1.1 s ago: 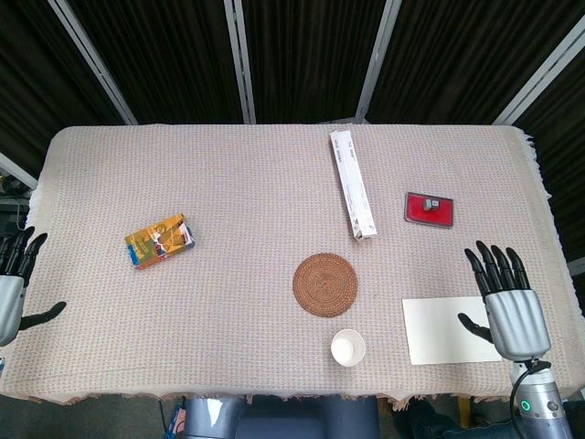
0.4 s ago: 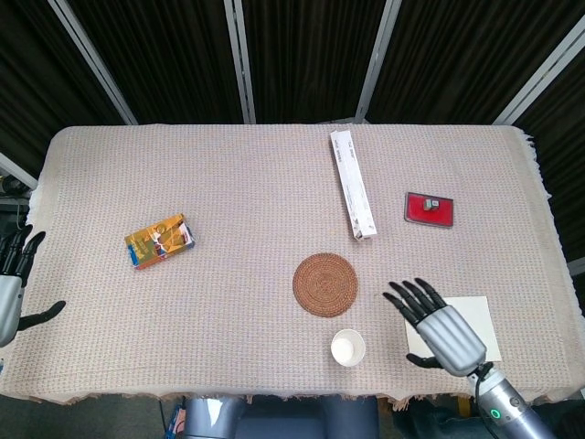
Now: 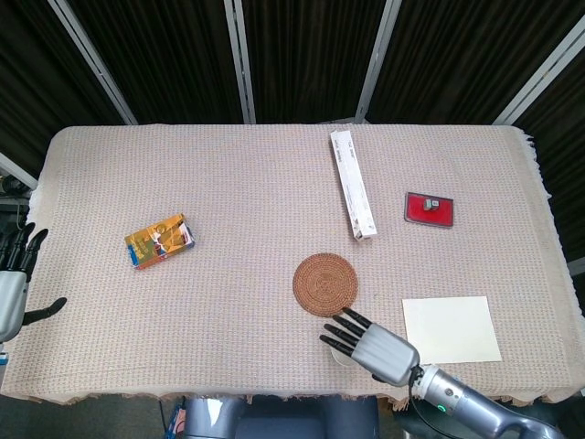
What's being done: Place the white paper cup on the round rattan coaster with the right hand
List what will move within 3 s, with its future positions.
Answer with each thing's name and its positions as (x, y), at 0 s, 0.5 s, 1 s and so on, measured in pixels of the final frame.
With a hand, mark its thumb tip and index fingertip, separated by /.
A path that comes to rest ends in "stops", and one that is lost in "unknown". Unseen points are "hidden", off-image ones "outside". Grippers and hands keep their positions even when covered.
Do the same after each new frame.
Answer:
white paper cup: (347, 348) (347, 348) (349, 354) (347, 306) (343, 282) (334, 277) (334, 277)
right robot hand: (372, 376)/(321, 337) (356, 366)/(311, 335) (363, 365)/(326, 336) (360, 323)/(332, 282) (350, 298)/(331, 255) (345, 297)/(319, 241) (379, 302)/(361, 239)

